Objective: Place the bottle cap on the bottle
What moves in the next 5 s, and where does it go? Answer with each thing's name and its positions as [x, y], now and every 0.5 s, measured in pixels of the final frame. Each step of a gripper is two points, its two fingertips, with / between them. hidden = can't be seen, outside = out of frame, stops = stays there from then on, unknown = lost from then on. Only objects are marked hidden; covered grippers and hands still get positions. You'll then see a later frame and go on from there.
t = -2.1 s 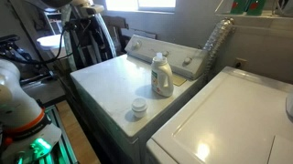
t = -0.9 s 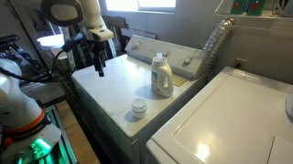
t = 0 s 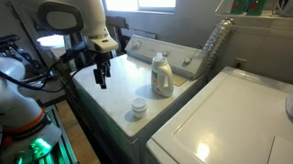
white bottle cap: [139, 108] [139, 108] [139, 108] [138, 106] [135, 101] [138, 95] [139, 90] [139, 88] [140, 87] [144, 82] [143, 84]
gripper: [105, 88]/[109, 78] [125, 93]/[126, 83] [134, 99]/[134, 89] [137, 99]/[136, 89] [135, 95]/[134, 86] [137, 90]/[135, 85] [138, 87]/[138, 86] [139, 84]/[136, 83] [141, 83]/[136, 81] [142, 82]/[142, 82] [141, 84]/[140, 84]

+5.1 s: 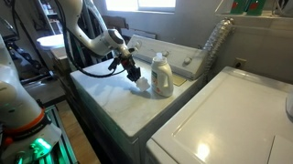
white bottle cap: [142, 84] [141, 84] [141, 85] [141, 85] [141, 85] [141, 85] [141, 85] [141, 85] [140, 85] [139, 84] [138, 74]
gripper: [141, 85]/[140, 85] [142, 84]/[138, 86] [139, 80]/[134, 80] [139, 78]/[137, 75] [136, 75]/[139, 70] [136, 75]/[140, 69] [137, 77]/[145, 71] [137, 84]/[146, 76] [136, 88]/[143, 82] [135, 87]/[142, 82] [131, 70]/[139, 70]

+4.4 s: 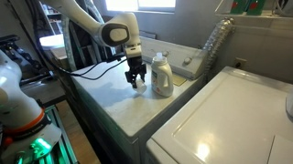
white bottle cap: [140, 86] [138, 76] [137, 66] [138, 59] [144, 45] [152, 40] [154, 41] [156, 44] [158, 47] [159, 51] [161, 53]
gripper: [136, 88]/[143, 83] [130, 75]/[138, 73] [133, 66]/[141, 66] [132, 56]/[141, 59] [139, 41]/[150, 47] [146, 37]/[157, 42] [148, 39]/[158, 44] [151, 43]/[161, 46] [153, 46]/[162, 48] [154, 50]/[163, 52] [156, 52]/[164, 53]

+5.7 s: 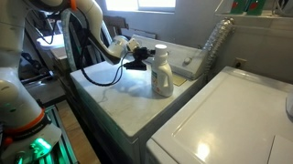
white bottle cap: [161, 53] [158, 52] [154, 53] [155, 53] [156, 54] [156, 55] stops
gripper: [155, 52]/[164, 54] [152, 51]/[162, 54] [149, 51]/[159, 54] [149, 53]/[159, 54] [151, 54]/[161, 54] [151, 53]/[161, 54] [148, 57]/[160, 58] [148, 55]/[160, 57] [152, 45]/[163, 48] [153, 40]/[162, 42] [148, 36]/[155, 39]

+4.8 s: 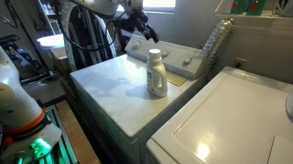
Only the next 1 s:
gripper: [150, 38]/[158, 42] [145, 31]/[152, 34] [144, 24]/[149, 27]

